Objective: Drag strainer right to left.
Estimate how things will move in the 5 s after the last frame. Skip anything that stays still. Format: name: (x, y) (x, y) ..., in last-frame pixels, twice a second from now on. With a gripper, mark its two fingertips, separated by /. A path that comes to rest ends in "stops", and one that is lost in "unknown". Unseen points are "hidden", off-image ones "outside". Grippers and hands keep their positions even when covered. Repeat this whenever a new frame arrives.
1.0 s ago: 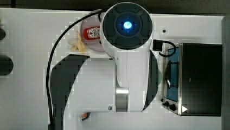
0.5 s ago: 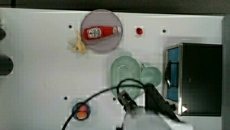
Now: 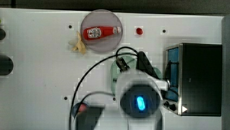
green oval strainer: (125, 78) (125, 78) (126, 78) (122, 78) (113, 79) (101, 79) (88, 80) (77, 79) (67, 78) (58, 77) (47, 75)
gripper: (134, 86)/(123, 66) (123, 95)/(118, 80) (118, 83)/(115, 68) (111, 86)/(109, 71) (105, 87)/(103, 73) (94, 86)/(93, 72) (80, 86)/(81, 72) (66, 85)/(67, 71) (55, 83)/(56, 68) (49, 82)/(50, 67) (39, 80)/(41, 65)

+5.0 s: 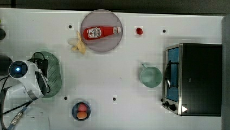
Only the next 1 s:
gripper: (39, 80)/(41, 66) (49, 85)/(47, 70) (74, 56)/(62, 32)

